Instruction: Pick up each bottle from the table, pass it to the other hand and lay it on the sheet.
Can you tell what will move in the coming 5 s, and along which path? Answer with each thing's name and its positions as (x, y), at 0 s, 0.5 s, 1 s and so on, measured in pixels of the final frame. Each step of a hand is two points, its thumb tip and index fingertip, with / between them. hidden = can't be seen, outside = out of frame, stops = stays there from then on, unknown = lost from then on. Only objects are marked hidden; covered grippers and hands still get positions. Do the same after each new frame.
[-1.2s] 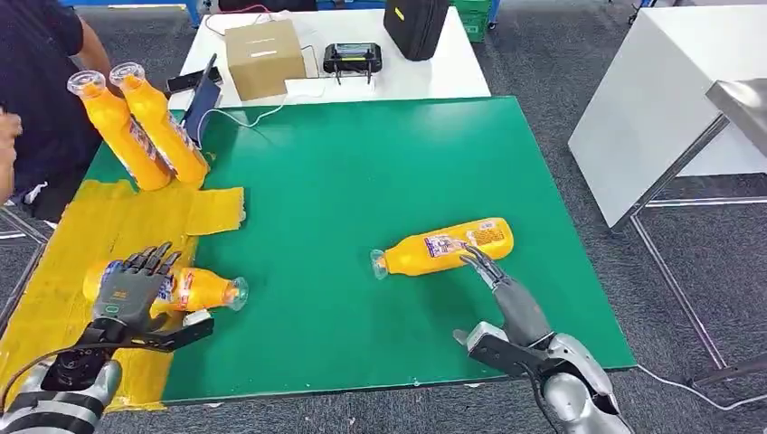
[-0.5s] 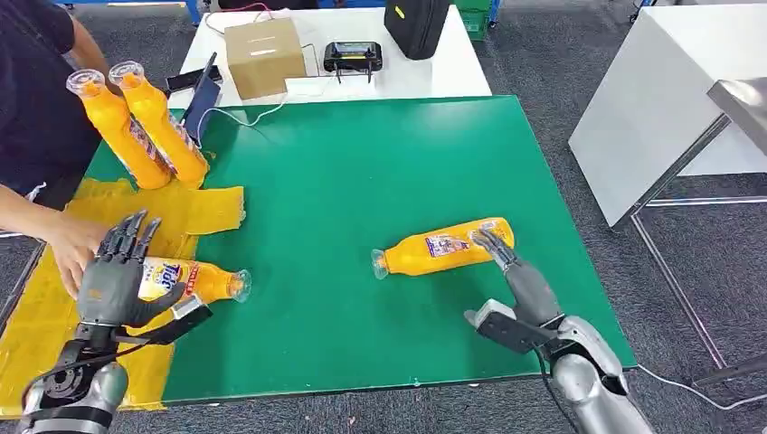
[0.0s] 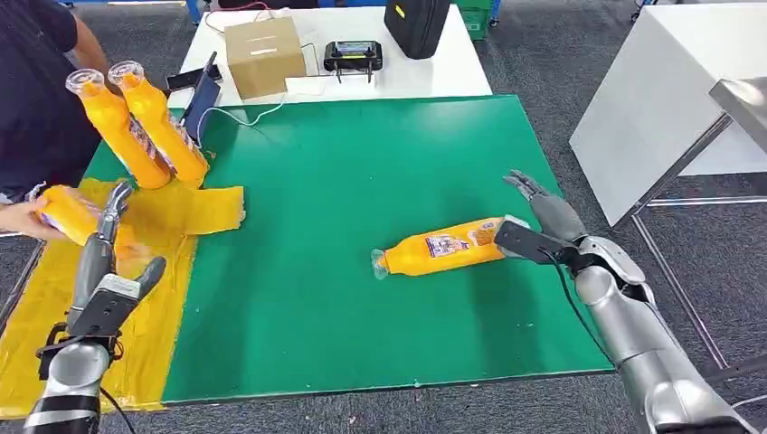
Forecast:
orange detergent bottle: (86, 223) (52, 144) (76, 134) stops
orange detergent bottle: (447, 247) (447, 247) (447, 247) (446, 248) (439, 253) (435, 263) (409, 219) (338, 165) (267, 182) (236, 200) (228, 207)
left robot hand: (162, 259)/(129, 187) (127, 251)/(122, 175) (149, 242)/(125, 162) (192, 232)/(139, 147) (209, 228)/(153, 141) (215, 225)/(161, 138) (206, 241)/(191, 159) (214, 260)/(211, 175) (253, 267)/(217, 172) (260, 269)/(212, 182) (255, 271)/(208, 185)
right robot hand: (500, 243)/(503, 177) (500, 236)/(501, 169) (502, 256)/(485, 193) (496, 273)/(474, 217) (481, 276)/(464, 225) (477, 282)/(461, 239) (444, 257)/(443, 207) (370, 228)/(388, 169) (312, 247)/(325, 182) (290, 261)/(294, 192) (283, 266)/(287, 198)
human hand on the left: (46, 200)/(71, 234) (69, 175)/(95, 189) (77, 158)/(93, 179) (51, 107)/(56, 116) (32, 17)/(6, 10) (26, 17)/(2, 4) (24, 13)/(1, 3) (20, 7)/(0, 1) (18, 6)/(0, 1) outside outside

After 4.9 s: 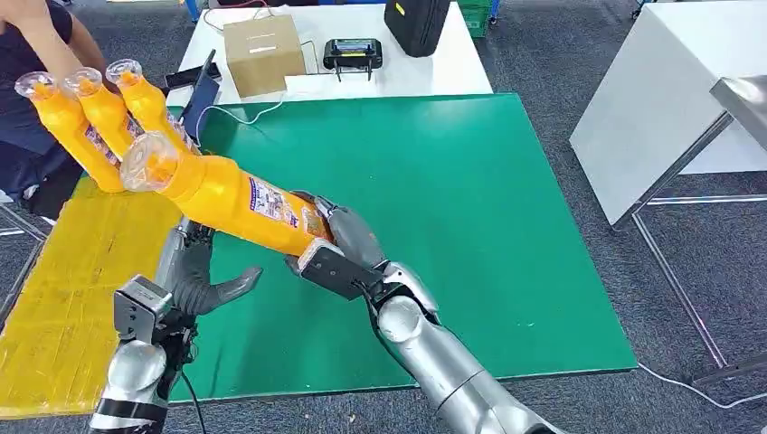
orange detergent bottle: (234, 201) (205, 231) (176, 260) (165, 274) (167, 277) (168, 279) (153, 282) (144, 295) (159, 293) (164, 288) (152, 297)
left robot hand: (260, 269)/(210, 183) (236, 282)/(203, 191) (212, 295)/(196, 198) (206, 299)/(183, 211) (211, 297)/(165, 227) (216, 296)/(148, 243) (164, 321)/(151, 251) (162, 321)/(162, 260) (174, 317)/(186, 260) (181, 311)/(195, 255) (180, 316)/(177, 247)
right robot hand: (288, 261)/(292, 193) (266, 286)/(267, 220) (245, 311)/(242, 247) (251, 320)/(249, 252) (277, 317)/(278, 242) (303, 314)/(307, 233) (385, 284)/(397, 206) (425, 271)/(411, 201) (424, 272)/(407, 204) stops
human hand on the left: outside outside outside outside outside outside outside outside (74, 104)/(90, 115) (91, 170)/(91, 187) (88, 168)/(87, 185)

